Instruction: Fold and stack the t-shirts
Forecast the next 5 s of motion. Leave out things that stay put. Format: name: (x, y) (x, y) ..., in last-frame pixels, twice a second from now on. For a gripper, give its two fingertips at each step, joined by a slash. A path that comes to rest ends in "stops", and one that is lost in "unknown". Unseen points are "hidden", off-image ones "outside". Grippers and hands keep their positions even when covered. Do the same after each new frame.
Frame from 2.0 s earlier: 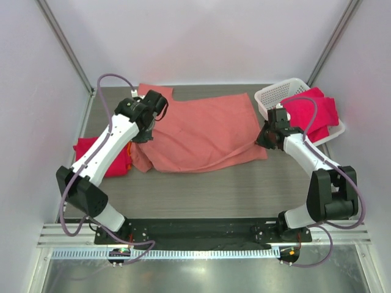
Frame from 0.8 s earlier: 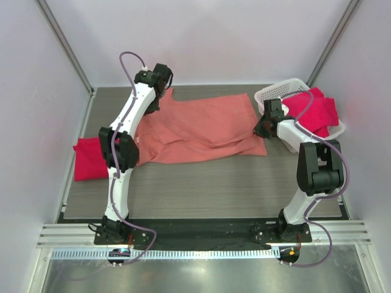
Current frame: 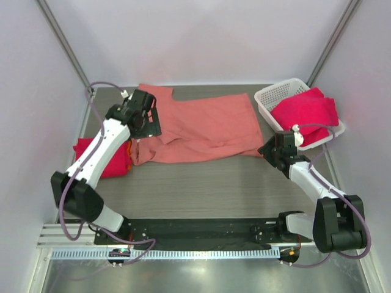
salmon pink t-shirt: (197, 128) (196, 128) (203, 130) (204, 132) (204, 132) (204, 132) (204, 132) (204, 132) (204, 134) (204, 139) (204, 140)
folded red t-shirt: (101, 157) (101, 157) (101, 157) (101, 157) (97, 158) (87, 160) (82, 161) stops
folded orange t-shirt: (106, 155) hidden (106, 155) hidden (106, 155) hidden (89, 159) stops
robot's left gripper: (132, 139)/(155, 134) (139, 160)/(157, 148) (139, 172)/(152, 158) (136, 162)/(149, 150) (122, 157)/(131, 144) (127, 156)/(137, 143) (143, 175)/(152, 162) (147, 170)/(151, 161) (133, 161)/(133, 161) (129, 174)/(133, 165) (136, 180)/(141, 170)
robot's right gripper: (260, 149)/(267, 156) (261, 153)/(263, 156) (276, 150)/(276, 150) (277, 160)/(277, 160) (278, 161)/(278, 161) (278, 161)/(278, 161) (278, 161)/(278, 161) (278, 161)/(278, 161) (280, 161)/(280, 161) (278, 169)/(279, 171) (276, 172)/(279, 178)

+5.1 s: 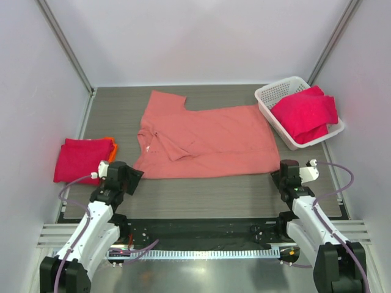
salmon pink t-shirt: (204, 140) (204, 140) (204, 140) (204, 140) (204, 139) (202, 134) (196, 128) (190, 133) (184, 115) (185, 94) (193, 109)
robot's left gripper: (137, 182)/(142, 172) (139, 183)/(143, 174) (139, 175)/(139, 175) (138, 171)/(138, 171) (136, 172)/(136, 172) (125, 133)/(125, 133) (117, 141)/(117, 141) (68, 102)/(68, 102) (100, 71)/(100, 71) (88, 32)/(88, 32) (122, 125)/(122, 125)
robot's right gripper: (275, 173)/(279, 179) (274, 168)/(277, 174) (271, 165)/(275, 173) (271, 163)/(274, 171) (275, 170)/(275, 170) (282, 137)/(282, 137) (280, 143)/(280, 144) (320, 95)/(320, 95) (278, 78)/(278, 79) (278, 33)/(278, 33) (256, 125)/(256, 125)

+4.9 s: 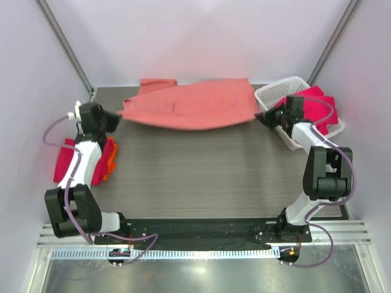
salmon pink t-shirt: (194, 104) (191, 136) (193, 150) stops
robot's left gripper: (119, 115)/(119, 115) (121, 152)/(121, 152) (122, 183)/(129, 168) (120, 146)/(132, 130) (134, 108)/(147, 96) (144, 103)/(155, 95) (153, 100)/(154, 100) (141, 104)/(150, 96) (137, 108)/(148, 99) (136, 109)/(145, 101) (147, 102)/(147, 102)
robot's right gripper: (257, 116)/(257, 116) (259, 157)/(259, 157) (268, 163)/(273, 172) (261, 132)/(269, 137) (242, 110)/(254, 113) (242, 109)/(253, 112) (239, 111)/(250, 114) stops

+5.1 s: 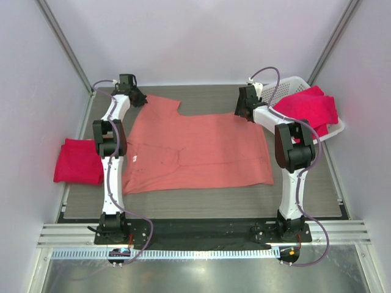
salmon pink t-shirt: (193, 150) (192, 149) (192, 148) (192, 148) (192, 148) (193, 149) (193, 150) (194, 152) (195, 156) (195, 162) (194, 163)
robot's left gripper: (147, 102)/(147, 102) (138, 106)/(138, 106) (135, 106)/(135, 106) (136, 107)/(136, 107) (143, 105)/(143, 105) (137, 97)/(137, 97) (139, 103)/(139, 103) (137, 108)/(137, 108) (134, 121)/(134, 121) (128, 137)/(128, 137) (122, 151)/(135, 144)
robot's right gripper: (240, 112)/(251, 115) (239, 111)/(251, 114) (239, 107)/(250, 109) (247, 108)/(251, 109) (251, 111)/(251, 111) (254, 104)/(254, 104) (255, 108)/(255, 108) (258, 113)/(258, 113) (260, 119)/(261, 119) (263, 137)/(263, 137) (264, 142)/(275, 149)

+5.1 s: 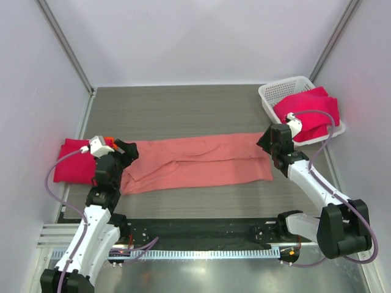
robot's left gripper: (121, 152)/(134, 144) (134, 143)/(146, 134) (137, 147)/(148, 137) stops
robot's right gripper: (260, 139)/(270, 145) (190, 131)/(197, 133) (166, 145)/(172, 148) (163, 151)/(168, 152) (164, 158)/(169, 159) (167, 156)/(167, 156) (176, 174)/(177, 175) (171, 175)/(177, 176) (149, 152)/(155, 153) (150, 164)/(156, 165) (152, 180)/(158, 179)

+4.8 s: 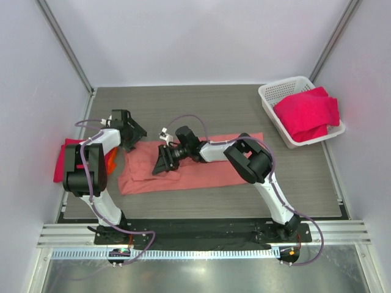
robot's left gripper: (135, 147)/(145, 136) (134, 148)/(145, 136) (134, 148)/(144, 136) (134, 148)/(144, 136) (134, 148)/(144, 136) (134, 148)/(144, 136) (134, 148)/(144, 136) (134, 148)/(144, 136) (134, 148)/(144, 136) (128, 150)/(141, 137) (131, 162)/(145, 147)
robot's right gripper: (153, 174)/(158, 174) (150, 193)/(156, 191) (148, 191)/(153, 187) (137, 180)/(144, 178) (142, 194)/(148, 192) (137, 195)/(144, 192) (143, 173)/(150, 171) (142, 188)/(150, 186) (128, 197)/(135, 195) (170, 167)/(178, 166) (235, 164)/(248, 166)

